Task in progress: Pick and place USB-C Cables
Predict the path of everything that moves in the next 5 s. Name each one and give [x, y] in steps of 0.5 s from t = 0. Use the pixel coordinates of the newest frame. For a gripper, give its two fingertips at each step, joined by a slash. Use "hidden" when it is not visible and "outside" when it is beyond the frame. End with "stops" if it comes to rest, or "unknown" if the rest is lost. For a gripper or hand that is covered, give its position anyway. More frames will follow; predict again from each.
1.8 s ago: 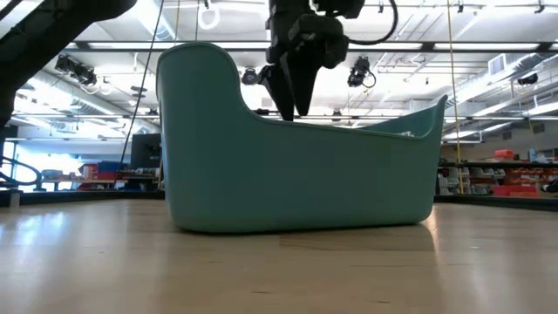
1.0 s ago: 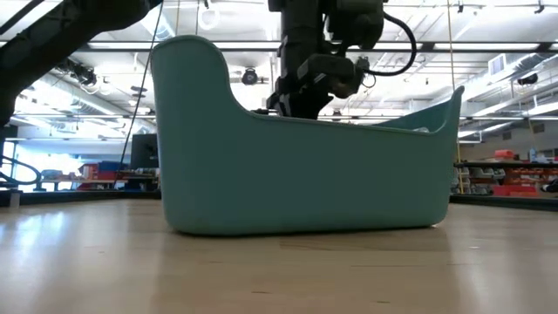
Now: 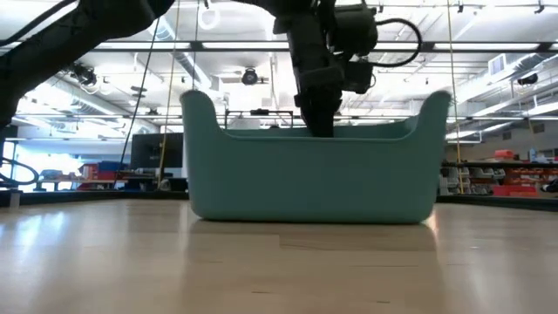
robot's left gripper: [329, 154]/[329, 154] [324, 156]/[324, 156] [323, 156]/[325, 155] [318, 145]/[321, 142] [295, 59]/[298, 52] outside outside outside outside outside outside
robot's right gripper: outside outside outside outside outside outside outside outside outside outside [458, 11]/[449, 28]

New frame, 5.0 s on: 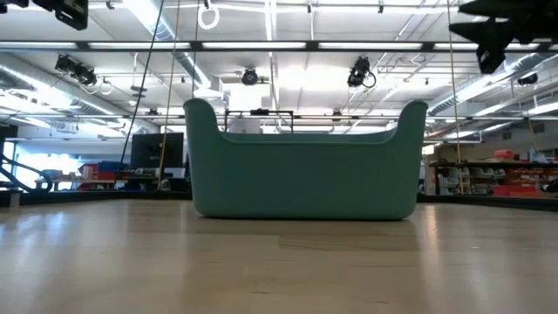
robot's left gripper: outside outside [63, 37]/[35, 11] [136, 72]/[125, 61] [138, 67]/[126, 55] [139, 55]/[127, 41] [139, 54]/[127, 40] [133, 60]/[129, 58] [131, 67]/[131, 66] [130, 90]/[130, 90] [126, 96]/[125, 96]
robot's right gripper: [458, 11]/[449, 28] [442, 41]/[434, 56] [442, 49]/[433, 65] [429, 76]/[427, 88] [428, 75]/[425, 87] [426, 87]/[425, 98] [425, 93]/[424, 104] [425, 99]/[425, 100] [424, 111]/[424, 112] [423, 113]/[423, 113] [420, 97]/[420, 97]

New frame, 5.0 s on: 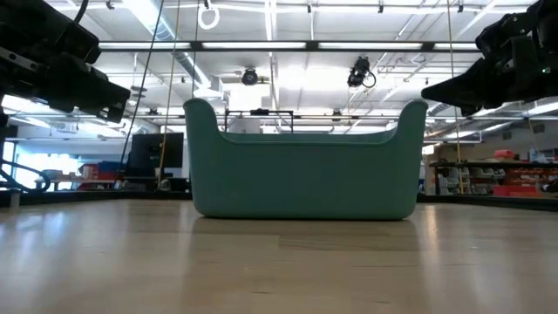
robot's left gripper: [126, 96]/[125, 96] [124, 96]/[122, 95] [112, 73]/[110, 72] [100, 85]/[97, 84] [111, 89]/[109, 89] [117, 92]/[115, 91] stops
robot's right gripper: [420, 97]/[420, 97] [420, 96]/[420, 96] [422, 76]/[421, 76] [429, 69]/[428, 69] [432, 73]/[431, 73] [434, 89]/[433, 89] stops

